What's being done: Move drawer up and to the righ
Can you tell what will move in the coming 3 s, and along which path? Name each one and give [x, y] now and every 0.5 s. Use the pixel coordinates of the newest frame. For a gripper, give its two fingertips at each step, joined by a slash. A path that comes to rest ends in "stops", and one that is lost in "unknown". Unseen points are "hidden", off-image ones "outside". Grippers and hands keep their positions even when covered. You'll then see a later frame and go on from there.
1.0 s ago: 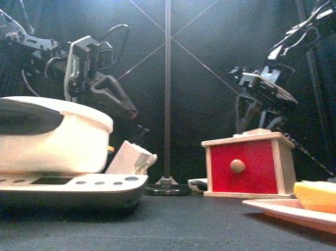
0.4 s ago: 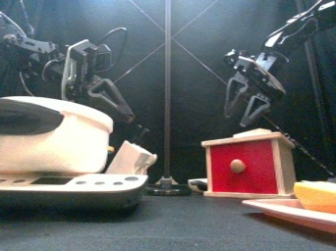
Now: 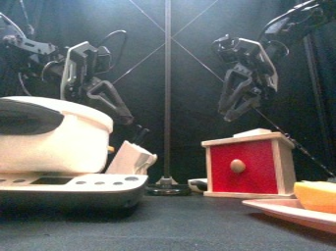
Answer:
wooden box with red drawer: [249, 166] [249, 166] [251, 166] [257, 167] [263, 167] [266, 168] [266, 168]
flat white block: [253, 134] [253, 134] [255, 134] [259, 136] [263, 138] stops
left gripper: [131, 121]/[128, 123] [132, 122]/[129, 124] [130, 125]/[127, 127] [130, 127]/[127, 129] stops
right gripper: [221, 113]/[227, 121] [227, 140]/[230, 142] [239, 144]/[243, 146] [249, 146]/[253, 148] [259, 149]/[263, 150] [259, 148]/[262, 150] [239, 137]/[243, 139]

